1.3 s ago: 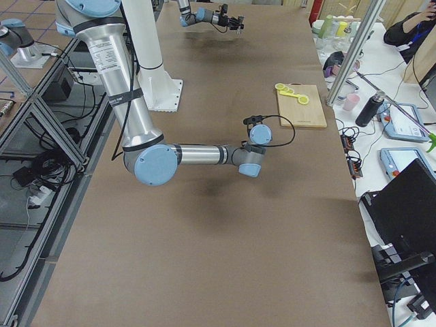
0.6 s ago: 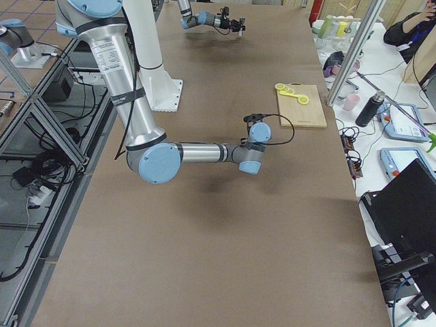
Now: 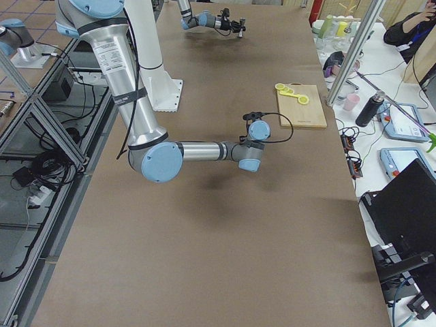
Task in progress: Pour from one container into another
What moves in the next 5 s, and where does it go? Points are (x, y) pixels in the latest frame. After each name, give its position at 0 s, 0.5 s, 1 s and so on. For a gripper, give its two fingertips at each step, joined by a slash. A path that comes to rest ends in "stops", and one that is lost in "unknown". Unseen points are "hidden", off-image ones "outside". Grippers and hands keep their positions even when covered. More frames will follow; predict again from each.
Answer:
robot's left gripper: (246, 26)/(246, 28) (246, 27)/(246, 28) (245, 26)/(246, 29) (242, 22)/(243, 28) (237, 21)/(238, 28) (234, 21)/(234, 27) (233, 22)/(232, 28) (235, 27)/(232, 34) (244, 33)/(240, 41) (254, 32)/(249, 37) (254, 17)/(254, 22)
robot's right gripper: (246, 140)/(261, 137) (246, 138)/(262, 135) (249, 137)/(266, 134) (257, 128)/(275, 128) (267, 122)/(284, 128) (294, 129)/(309, 142) (311, 150)/(321, 167) (304, 170)/(307, 189) (271, 183)/(267, 204) (253, 192)/(246, 213) (246, 198)/(239, 219)

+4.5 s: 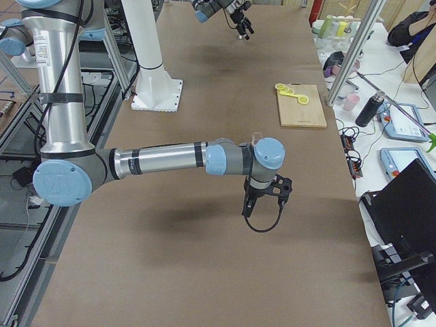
robot's left gripper: (253, 33)/(249, 39) (254, 18)/(254, 23) (250, 7)/(253, 12) outside outside outside outside stops
robot's right gripper: (253, 191)/(247, 212) (247, 197)/(240, 219) (243, 202)/(237, 224) (244, 201)/(238, 223) (244, 203)/(237, 225) (245, 208)/(239, 229) (245, 202)/(239, 223) stops

